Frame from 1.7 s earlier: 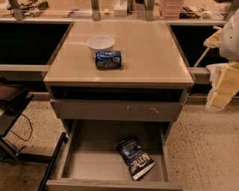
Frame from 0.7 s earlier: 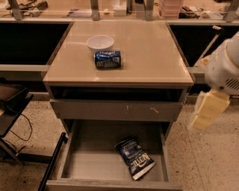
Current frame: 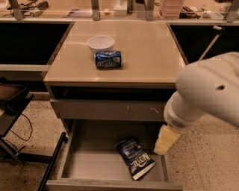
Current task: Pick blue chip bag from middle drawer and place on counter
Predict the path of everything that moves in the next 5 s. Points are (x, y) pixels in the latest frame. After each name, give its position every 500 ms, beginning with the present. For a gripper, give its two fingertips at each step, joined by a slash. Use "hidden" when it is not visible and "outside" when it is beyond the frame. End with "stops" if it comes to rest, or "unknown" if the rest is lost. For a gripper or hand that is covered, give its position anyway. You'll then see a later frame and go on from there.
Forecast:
robot gripper: (158, 153)/(160, 142) (153, 160)/(155, 146) (153, 164)/(156, 148) (151, 164)/(155, 149) (143, 166)/(151, 148) (140, 167)/(149, 150) (135, 167)/(148, 144) (131, 166)/(148, 139) (130, 167)/(147, 140) (128, 169)/(145, 141) (125, 172)/(144, 142)

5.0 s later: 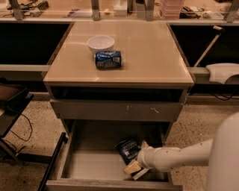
blue chip bag: (135, 157) (135, 157) (135, 157) (135, 157) (135, 157) (135, 155) (134, 152) (129, 144) (123, 139) (120, 136) (125, 136)
robot gripper: (125, 172)/(144, 142) (126, 169)/(143, 141) (126, 167)/(143, 140) (127, 165)/(143, 141) (128, 163)/(143, 143) (129, 160)/(141, 146) (133, 154)/(137, 149) (127, 146)/(132, 142) (122, 142)/(127, 137) (118, 138)/(124, 133) (123, 140)/(129, 133)

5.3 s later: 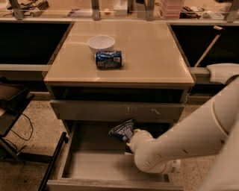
blue chip bag: (130, 137) (143, 136) (148, 133) (151, 125) (159, 107) (167, 89) (169, 65) (156, 36) (154, 26) (159, 36) (161, 41)
robot gripper: (128, 141)/(134, 133) (141, 140)/(146, 133) (145, 138)/(150, 130) (148, 131)/(154, 122) (156, 113)/(163, 104) (164, 95)/(172, 86) (165, 72)/(174, 62) (153, 42)/(161, 33) (151, 31)/(159, 23) (156, 40)/(164, 33) (158, 45)/(165, 38)

